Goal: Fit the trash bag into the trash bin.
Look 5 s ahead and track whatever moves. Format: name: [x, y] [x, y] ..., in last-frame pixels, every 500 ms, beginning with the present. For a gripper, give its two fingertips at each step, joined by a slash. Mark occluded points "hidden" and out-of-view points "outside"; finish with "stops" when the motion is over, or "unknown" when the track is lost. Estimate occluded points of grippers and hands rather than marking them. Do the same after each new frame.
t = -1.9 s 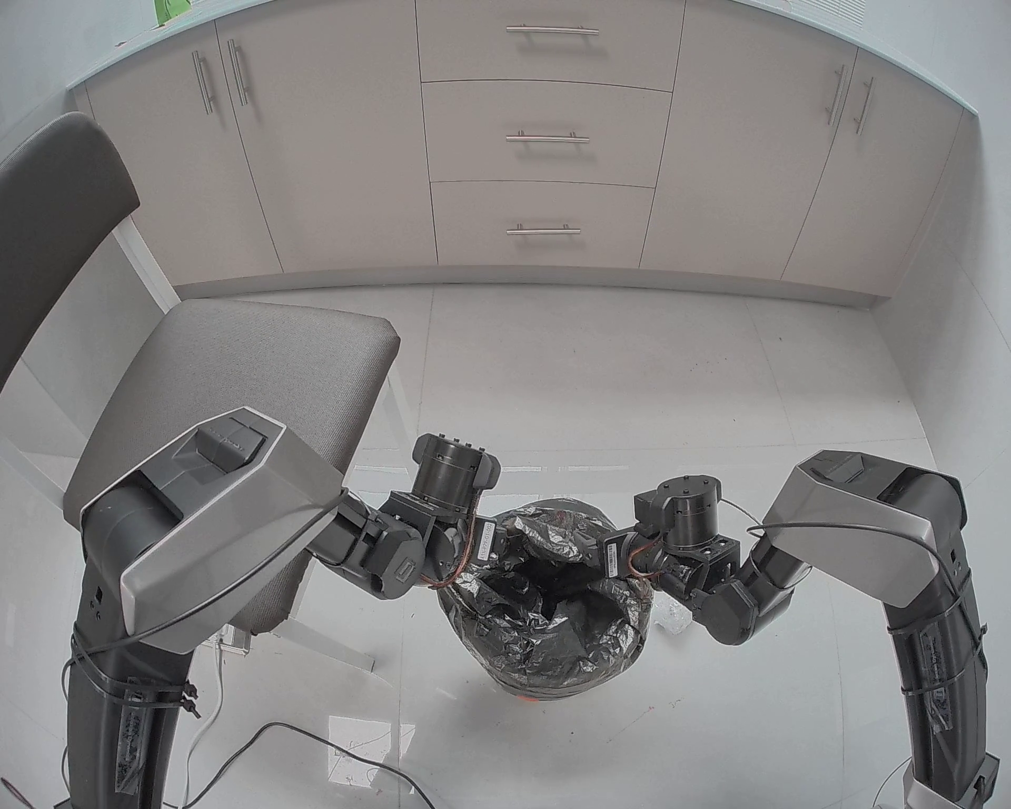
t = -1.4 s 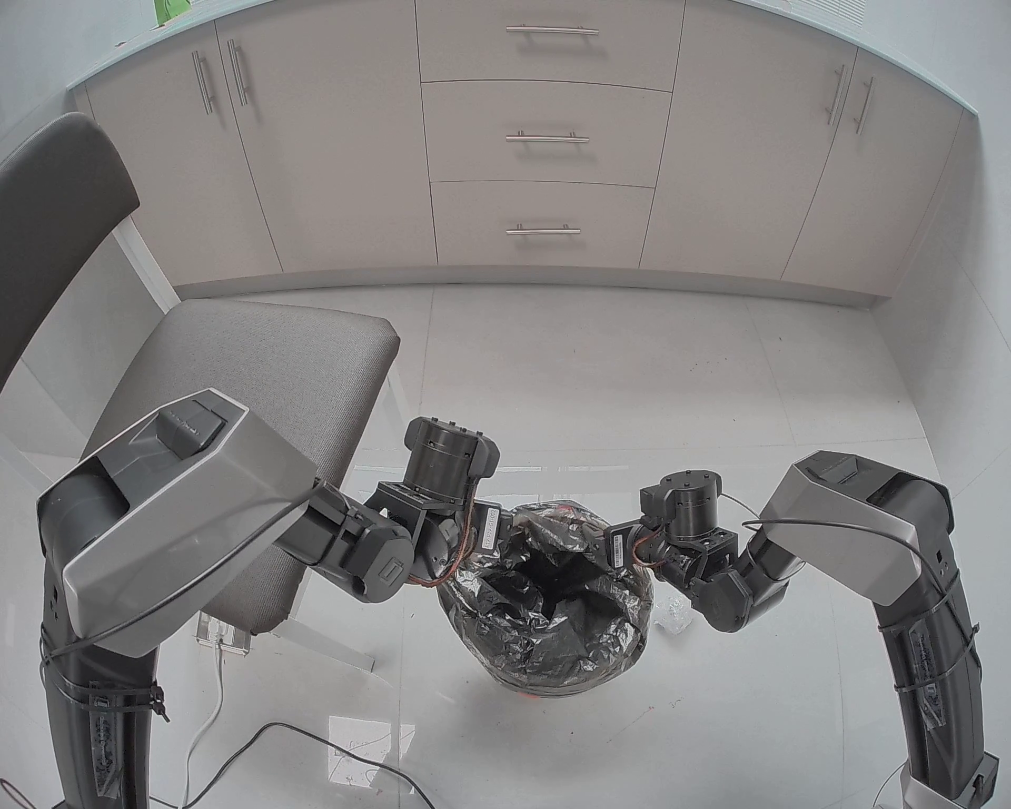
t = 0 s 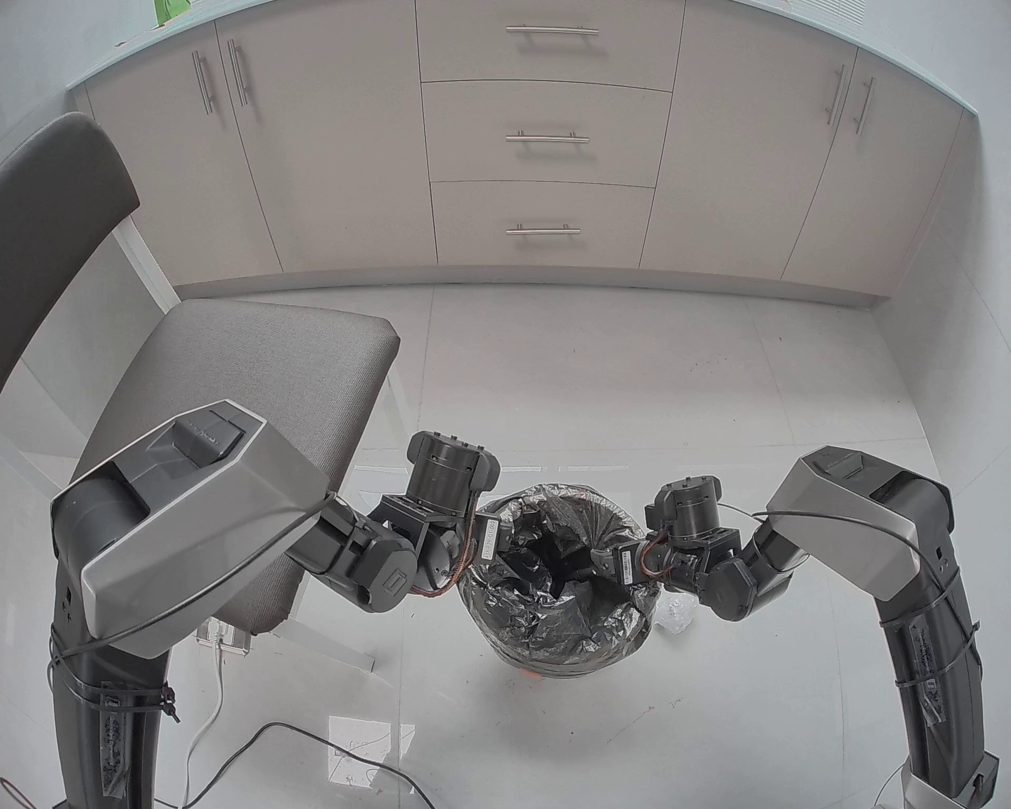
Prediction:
robot's left gripper: [419, 514]/[498, 529] [420, 518]/[498, 533] [406, 522]/[486, 536] [393, 525]/[472, 538] [394, 530]/[472, 543] [395, 535]/[473, 548] [396, 535]/[473, 547] [399, 532]/[480, 543] [393, 506]/[486, 519] [288, 484]/[389, 493] [87, 496]/[167, 490]
robot's right gripper: [599, 553]/[660, 537] [605, 547]/[667, 531] [546, 550]/[617, 521] [532, 594]/[598, 564] [547, 605]/[610, 577] [538, 612]/[600, 585] [526, 627]/[586, 598] [529, 620]/[591, 590] [564, 599]/[636, 564] [686, 492]/[762, 476] [778, 393]/[844, 397]

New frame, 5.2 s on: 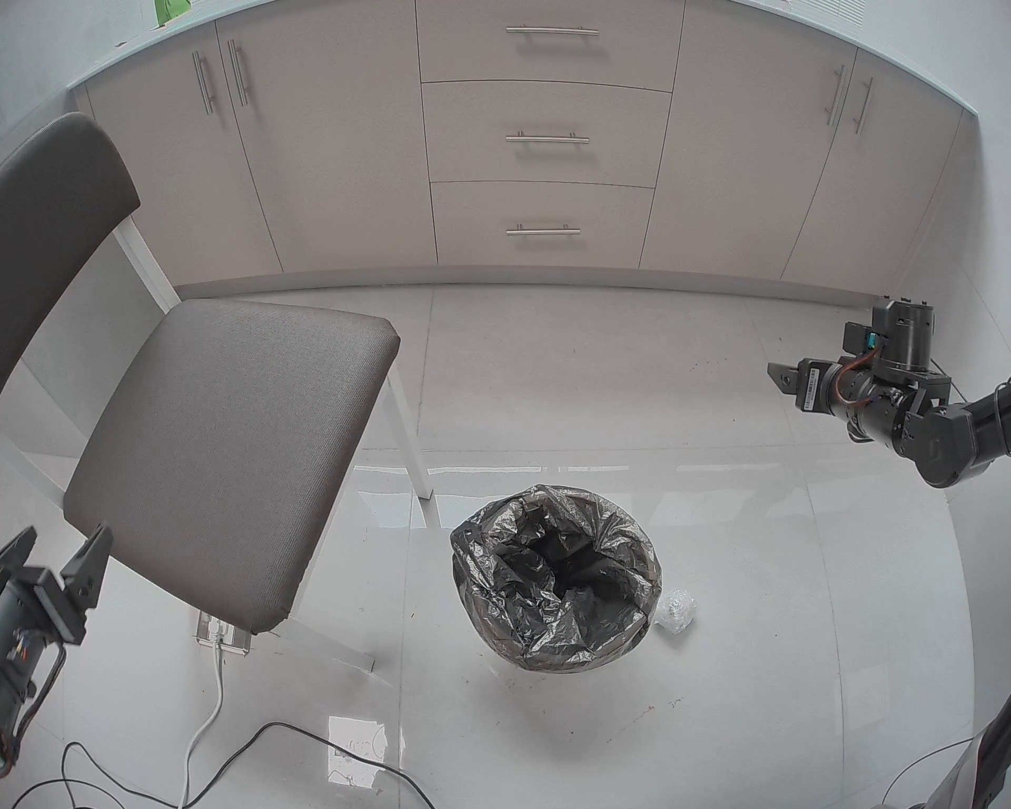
crumpled white wad: [675, 613] [675, 613] [673, 615] [665, 624] [663, 626] [663, 626] [667, 626] [668, 626] [678, 596] [694, 539] [653, 527]
robot's left gripper: [36, 537]/[108, 535] outside/[51, 649] [8, 660]/[66, 668] [12, 665]/[71, 674] [12, 666]/[69, 673] [13, 666]/[69, 672] [13, 667]/[68, 672] [14, 667]/[68, 672] [8, 666]/[62, 668] [33, 671]/[97, 693] [32, 667]/[102, 698]
robot's right gripper: [775, 369]/[839, 375] [737, 302]/[798, 313] [692, 510]/[746, 507] [689, 600]/[740, 597] [672, 592]/[724, 588] [650, 602]/[703, 600] [645, 619]/[698, 615] [665, 619]/[679, 618] [677, 604]/[694, 602] [692, 540]/[710, 539] [667, 499]/[687, 497]

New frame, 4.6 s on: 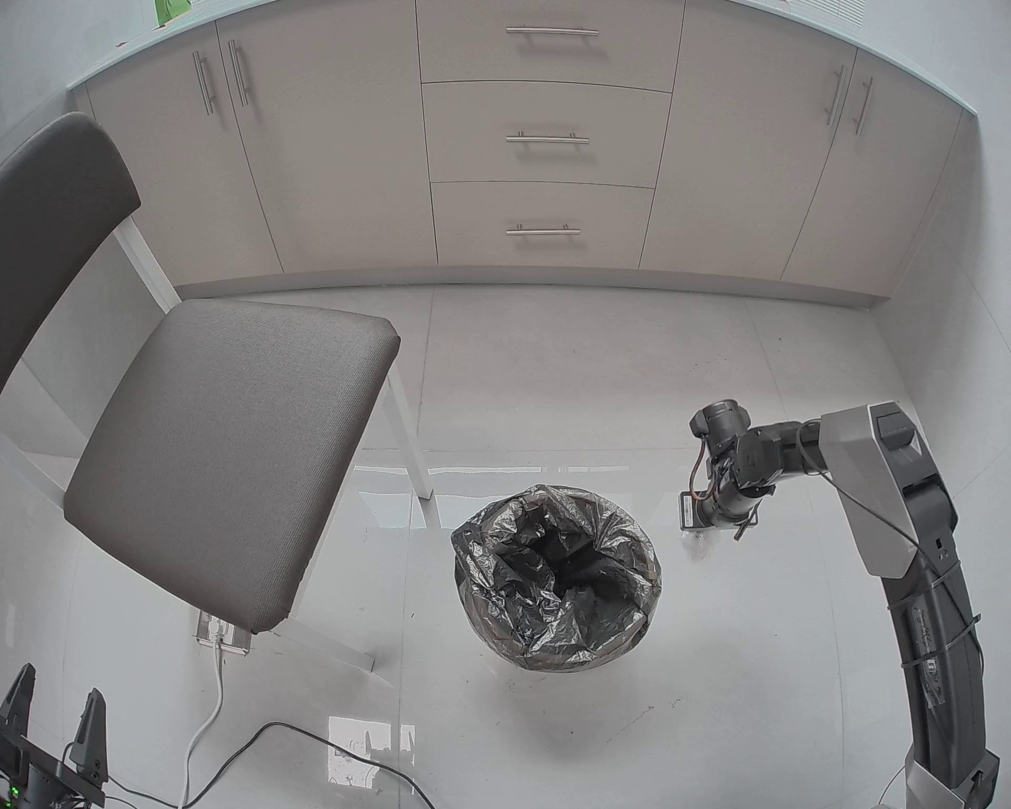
crumpled white wad: [697, 526] [643, 527] [595, 549] [566, 586] [564, 600] hidden hidden hidden hidden hidden hidden
robot's left gripper: [34, 670]/[99, 694] [32, 667]/[102, 697] [32, 668]/[101, 696] [33, 669]/[100, 695] [33, 669]/[99, 694] [33, 670]/[98, 694] [33, 670]/[97, 693] [32, 670]/[95, 691] [32, 669]/[94, 689] [17, 667]/[80, 681] [58, 678]/[132, 723]
robot's right gripper: [695, 527]/[713, 526] [649, 498]/[670, 495] [575, 534]/[597, 528] [555, 568]/[577, 560] [529, 582]/[600, 556] [561, 566]/[566, 565] [540, 532]/[543, 531] [556, 545]/[559, 544] [590, 561]/[592, 560] [568, 544]/[571, 543] [560, 476]/[563, 475]

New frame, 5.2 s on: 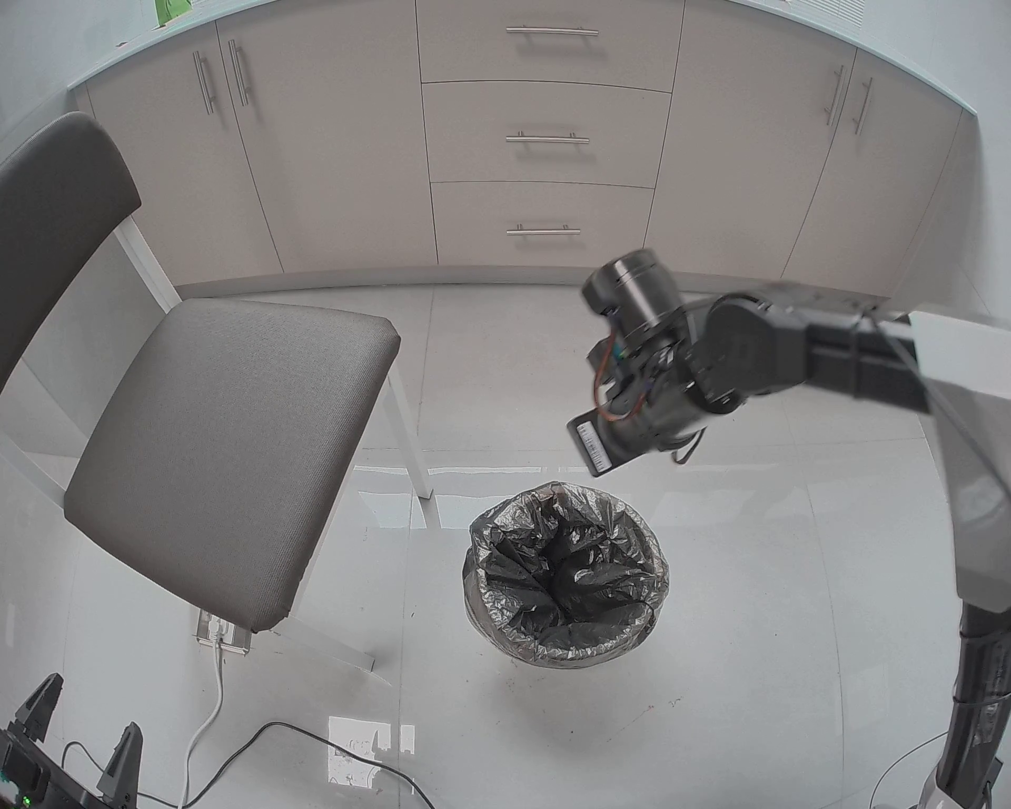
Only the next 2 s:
robot's left gripper: [62, 680]/[136, 727] [55, 680]/[129, 720] [42, 678]/[114, 714] stops
robot's right gripper: [603, 445]/[607, 444] [817, 332]/[820, 330] outside outside outside

